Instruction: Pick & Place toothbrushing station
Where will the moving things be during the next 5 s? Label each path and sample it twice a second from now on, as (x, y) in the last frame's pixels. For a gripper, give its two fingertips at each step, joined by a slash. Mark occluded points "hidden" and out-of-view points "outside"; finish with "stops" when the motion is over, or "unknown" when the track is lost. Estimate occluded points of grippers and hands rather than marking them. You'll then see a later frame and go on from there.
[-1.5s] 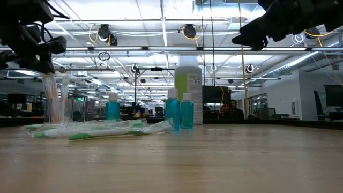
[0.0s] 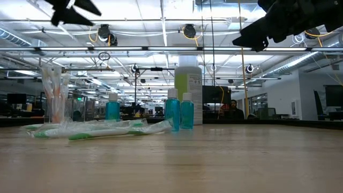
small blue mouthwash bottle: (113, 109) (113, 109) (113, 109) (113, 109) (113, 109) (113, 109) (108, 102) (101, 91) (93, 79) (87, 81) (82, 85)
robot's left gripper: (95, 26)/(103, 16) (118, 35)/(125, 27) (121, 74)/(126, 74) (114, 89)/(120, 89) (113, 96)/(119, 96) (113, 101)/(117, 102) (114, 101)/(116, 101) (115, 97)/(117, 97) (96, 73)/(100, 72) (77, 69)/(83, 69) (73, 73)/(79, 73)
robot's right gripper: (241, 33)/(235, 41) (235, 46)/(230, 52) (234, 45)/(229, 51) stops

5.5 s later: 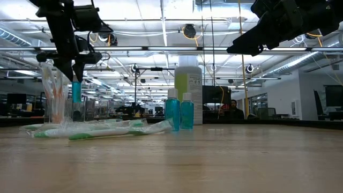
small blue mouthwash bottle: (77, 89) (77, 95) (78, 102) (79, 106) (81, 108) stops
robot's left gripper: (75, 82)/(81, 82) (80, 87)/(86, 88) (78, 94)/(84, 95) (76, 99)/(81, 99) (77, 99)/(85, 99) (77, 98)/(89, 98) (91, 77)/(101, 74) (122, 29)/(126, 20) (132, 21)/(134, 12) stops
robot's right gripper: (233, 43)/(229, 49) (234, 43)/(229, 50) (234, 44)/(229, 50) (234, 44)/(229, 50) (234, 44)/(229, 50) (234, 44)/(229, 50) (234, 44)/(229, 50) (220, 86)/(218, 86) (202, 109)/(205, 110) (186, 123)/(191, 123) (184, 121)/(189, 121)

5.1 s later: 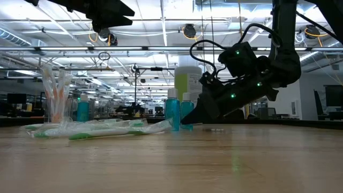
small blue mouthwash bottle: (187, 111) (187, 109) (186, 105) (188, 86) (192, 70) (194, 64) stops
robot's left gripper: (133, 23)/(135, 14) (133, 22)/(135, 13) (133, 22)/(136, 12) (149, 33)/(153, 25) (166, 38)/(168, 29) (195, 39)/(196, 30) (198, 50)/(200, 42) (198, 50)/(200, 42) (198, 50)/(200, 41) (196, 52)/(198, 42) (184, 55)/(187, 47)
robot's right gripper: (185, 121)/(189, 121) (184, 118)/(186, 118) (183, 116)/(185, 116) (183, 95)/(184, 95) (190, 77)/(191, 78) (191, 76)/(191, 77) (191, 73)/(191, 75) (189, 69)/(189, 71) stops

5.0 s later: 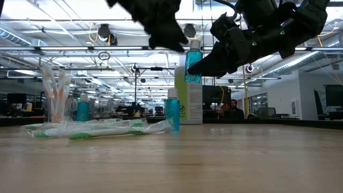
small blue mouthwash bottle: (194, 62) (193, 55) (192, 50) (192, 51) (192, 52) (192, 53) (192, 53) (192, 53) (191, 53) (180, 40) (144, 31)
robot's left gripper: (183, 53)/(187, 45) (179, 29)/(179, 20) (181, 43)/(181, 35) (194, 34)/(196, 24) (195, 48)/(197, 40) (193, 42)/(195, 34) (196, 38)/(197, 31) (196, 39)/(197, 33) (195, 39)/(196, 35) (181, 24)/(182, 20) (145, 16)/(147, 14)
robot's right gripper: (190, 71)/(190, 72) (188, 64)/(188, 66) (187, 57)/(186, 59) (188, 63)/(187, 65) (187, 61)/(187, 63) (188, 63)/(187, 65) (188, 63)/(187, 65) (188, 63)/(187, 65) (188, 63)/(187, 65) (193, 66)/(191, 71) (208, 57)/(205, 64)

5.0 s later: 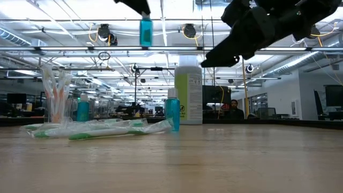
small blue mouthwash bottle: (146, 30) (123, 41) (83, 65) (77, 84) (76, 100) (77, 104) (79, 107) stops
robot's left gripper: (147, 16)/(149, 14) (123, 28)/(126, 27) (82, 54)/(86, 53) (76, 72)/(81, 72) (75, 89)/(80, 89) (76, 96)/(81, 96) (78, 99)/(83, 99) (76, 99)/(86, 99) (79, 88)/(90, 86) (87, 74)/(96, 70) (107, 38)/(109, 29)
robot's right gripper: (207, 57)/(203, 64) (220, 51)/(217, 57) (220, 49)/(216, 56) (219, 48)/(216, 54) (219, 48)/(216, 55) (219, 48)/(216, 55) (219, 48)/(216, 55) (219, 48)/(216, 55) (219, 48)/(216, 55) (219, 49)/(216, 56) (223, 68)/(221, 73)

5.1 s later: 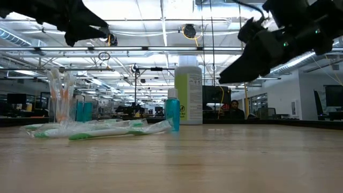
small blue mouthwash bottle: (173, 110) (173, 110) (173, 110) (173, 110) (175, 110) (175, 103) (175, 85) (174, 68) (178, 68) (179, 65) (179, 63)
wrapped green toothbrush: (120, 131) (120, 131) (122, 131) (126, 131) (129, 131) stops
robot's left gripper: (107, 35)/(108, 25) (104, 24)/(103, 12) (105, 29)/(106, 18) (106, 31)/(107, 20) (106, 31)/(107, 20) (106, 31)/(107, 20) (107, 30)/(107, 18) (133, 21)/(131, 5) (168, 38)/(168, 26) (180, 49)/(179, 37) (183, 46)/(181, 33)
robot's right gripper: (221, 74)/(220, 80) (200, 100)/(202, 104) (177, 121)/(182, 121) (170, 126)/(177, 126) (171, 124)/(176, 125) (172, 124)/(175, 124) (165, 112)/(166, 114) (169, 84)/(168, 86) (175, 85)/(173, 87) (175, 84)/(173, 87) (175, 82)/(172, 84)

